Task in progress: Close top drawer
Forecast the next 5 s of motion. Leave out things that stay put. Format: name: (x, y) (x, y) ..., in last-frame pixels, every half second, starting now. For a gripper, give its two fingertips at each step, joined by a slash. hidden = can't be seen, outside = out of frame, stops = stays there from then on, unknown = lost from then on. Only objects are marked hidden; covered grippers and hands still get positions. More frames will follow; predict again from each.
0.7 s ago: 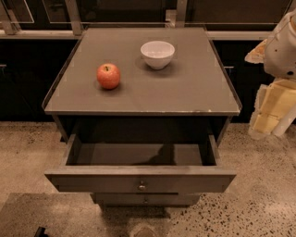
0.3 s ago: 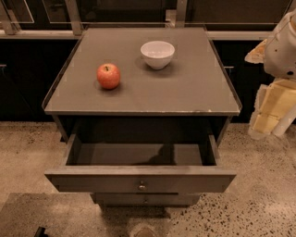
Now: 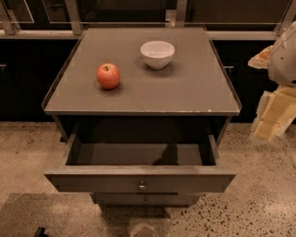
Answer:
gray top drawer: (142, 157) (142, 157) (142, 157) (142, 157) (142, 157) (142, 157) (142, 157) (142, 154) (142, 149) (142, 141) (142, 137)
robot gripper with yellow fingers: (249, 64)/(258, 140) (242, 96)/(240, 173) (223, 138)/(215, 205) (206, 176)/(195, 226) (200, 191)/(191, 216) (197, 198)/(194, 207) (191, 194)/(190, 198) (182, 185)/(181, 188) (177, 178)/(176, 181) (174, 169)/(174, 173) (173, 163)/(173, 166)

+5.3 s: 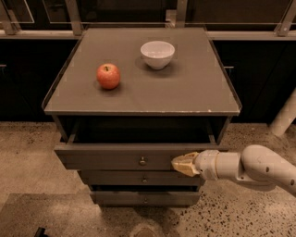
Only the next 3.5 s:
gray top drawer: (142, 137) (143, 133) (143, 129) stops
robot gripper with yellow fingers: (173, 160)/(172, 163) (173, 155)/(173, 159) (174, 150)/(174, 154) (174, 148)/(173, 152) (176, 152)/(175, 155) (180, 158)/(179, 161) (182, 160)/(181, 163) (196, 150)/(173, 177)

